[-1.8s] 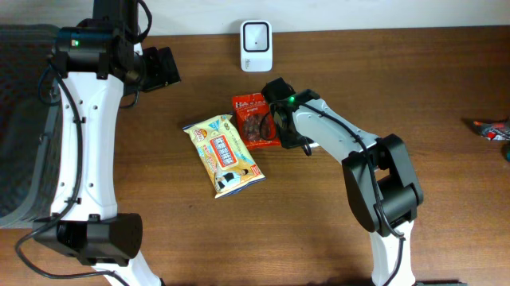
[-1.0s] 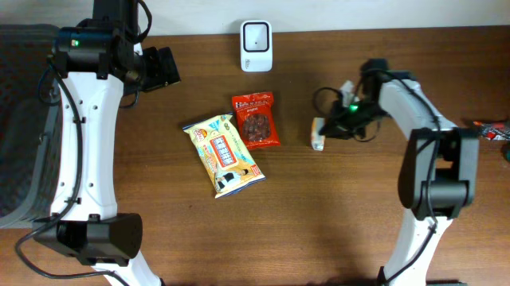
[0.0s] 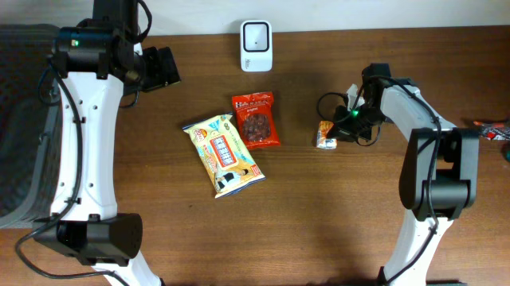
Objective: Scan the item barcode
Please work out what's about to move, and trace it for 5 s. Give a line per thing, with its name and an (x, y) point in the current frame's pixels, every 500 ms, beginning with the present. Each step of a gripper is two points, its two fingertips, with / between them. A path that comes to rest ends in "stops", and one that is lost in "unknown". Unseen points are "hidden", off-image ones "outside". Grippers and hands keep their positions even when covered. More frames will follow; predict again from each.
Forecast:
small orange tissue pack: (327, 135) hidden hidden hidden hidden hidden hidden (494, 158) stops
red candy bag: (256, 120) (256, 120) (256, 120) (256, 120) (256, 120) (256, 120) (256, 120) (256, 120) (256, 120) (256, 122) (286, 134)
robot's right gripper: (329, 137)/(329, 137) (284, 118)/(284, 118) (286, 99)/(286, 99) (274, 28)/(274, 27) (259, 33)/(259, 33) (424, 28)/(424, 28) outside (487, 114)/outside (291, 96)/(303, 97) (250, 117)/(252, 117) (290, 136)/(291, 136)

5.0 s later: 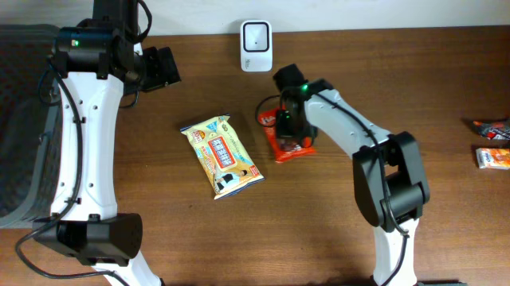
red candy bag: (286, 134) (296, 137) (302, 139) (301, 139) (295, 136) (280, 133) (263, 130) (245, 127) (320, 131) (261, 118) (237, 122)
robot's right gripper: (290, 136)/(291, 136) (284, 152)/(292, 152) (291, 140)/(308, 139) (275, 148)/(296, 143) (276, 126)/(276, 126) (258, 127)/(291, 123) (288, 129)/(288, 129) (245, 117)/(245, 117) (329, 124)/(329, 124) (235, 108)/(235, 108) (216, 123)/(216, 123)

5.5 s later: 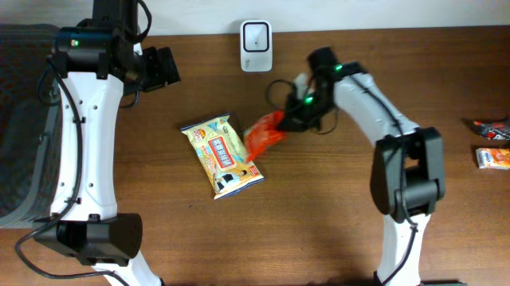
red candy bag: (265, 135) (302, 134) (306, 139) (306, 140) (294, 139) (295, 139) (300, 133) (329, 125) (351, 130) (335, 135) (335, 134)
robot's right gripper: (282, 128)/(282, 128) (322, 118)/(326, 118) (320, 137)/(324, 137) (288, 131)/(293, 131) (299, 142)/(307, 142) (302, 124)/(337, 124) (307, 136)/(308, 136) (349, 96)/(349, 96) (341, 121)/(344, 121) (312, 115)/(347, 123) (329, 129)/(340, 136)

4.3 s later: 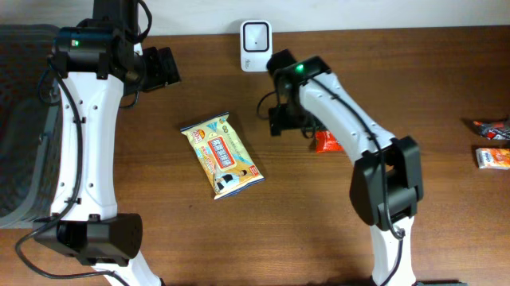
red candy bag: (335, 135) (335, 134) (337, 134) (339, 135) (339, 136) (339, 136) (338, 132) (336, 126) (334, 120) (330, 114) (319, 105)
robot's right gripper: (283, 133)/(319, 129) (322, 120)/(344, 134) (335, 134)/(335, 135) (319, 119)/(344, 142) (335, 136)/(336, 136) (338, 115)/(368, 136) (333, 127)/(349, 143) (340, 129)/(340, 129) (322, 110)/(345, 134) (331, 116)/(335, 122) (328, 91)/(328, 91)

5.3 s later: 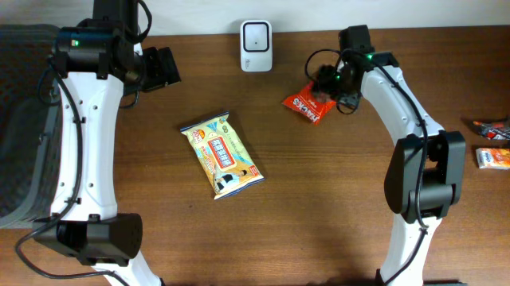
red candy bag: (312, 99) (298, 76) (284, 53) (268, 36) (259, 36) (333, 43) (477, 104) (500, 126) stops
robot's right gripper: (315, 88)/(339, 99) (306, 99)/(317, 107) (309, 97)/(310, 97) (261, 45)/(261, 45) (253, 49)/(253, 50) (331, 34)/(331, 34) (497, 116)/(497, 117) (504, 74)/outside (280, 97)/(306, 96) (238, 151)/(255, 148) (247, 163)/(247, 163)

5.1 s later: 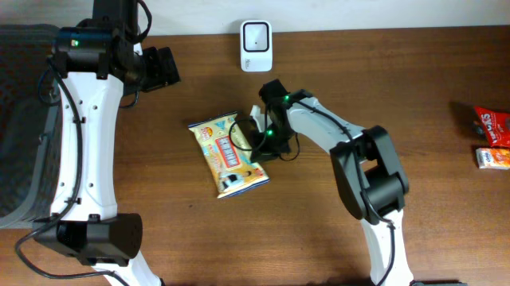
yellow wet wipes pack: (229, 154) (295, 122) (295, 122) (263, 137) (236, 155) (252, 152) (251, 151) (257, 149) (222, 131) (213, 120) (246, 125)
robot's left gripper: (128, 90)/(172, 75) (128, 90)/(172, 75) (128, 90)/(172, 75) (128, 90)/(172, 75) (128, 90)/(172, 75) (128, 90)/(172, 75) (128, 90)/(172, 75) (197, 172)/(227, 164) (226, 159)/(226, 159) (169, 101)/(169, 101) (266, 144)/(266, 144)
robot's right gripper: (254, 161)/(254, 161) (305, 120)/(311, 119) (281, 153)/(305, 138) (293, 144)/(293, 143) (244, 170)/(247, 170) (279, 156)/(301, 159) (274, 164)/(307, 165) (289, 152)/(321, 155) (289, 151)/(321, 155) (300, 156)/(334, 160) (387, 89)/(423, 106)

